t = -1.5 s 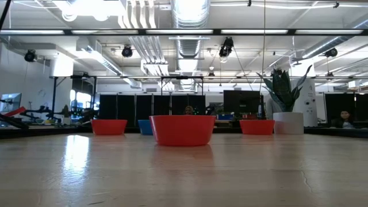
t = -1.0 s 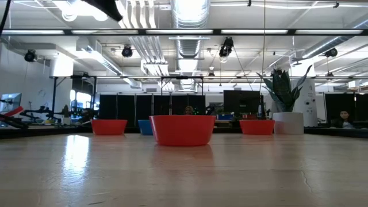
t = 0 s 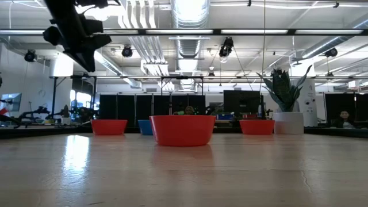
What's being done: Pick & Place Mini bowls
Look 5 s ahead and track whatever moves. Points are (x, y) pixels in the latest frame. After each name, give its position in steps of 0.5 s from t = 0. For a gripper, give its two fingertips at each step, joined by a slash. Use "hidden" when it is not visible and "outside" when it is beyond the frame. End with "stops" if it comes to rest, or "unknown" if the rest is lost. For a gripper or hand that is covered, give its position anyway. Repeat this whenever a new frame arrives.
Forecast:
robot's left gripper: (90, 68)/(93, 68) (98, 85)/(100, 85) (102, 96)/(102, 97) (97, 107)/(95, 108) (100, 109)/(99, 110) (102, 111)/(101, 112) (106, 111)/(105, 113) (108, 111)/(108, 113) (105, 116)/(105, 118) (103, 118)/(103, 120) (101, 120)/(101, 122)

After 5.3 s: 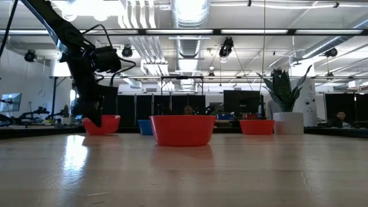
red mini bowl: (101, 125) (102, 107) (102, 85) (97, 52) (91, 20) (82, 0) hidden hidden hidden hidden hidden
robot's left gripper: (99, 122)/(99, 122) (96, 110)/(96, 110) (101, 80)/(101, 80) (93, 29)/(93, 29) outside outside outside outside stops

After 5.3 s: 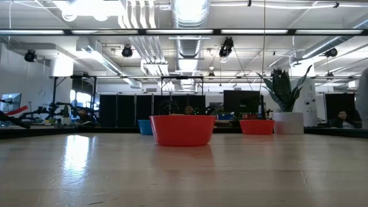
robot's right gripper: outside outside outside outside outside outside (364, 2)/(364, 2) outside outside outside outside

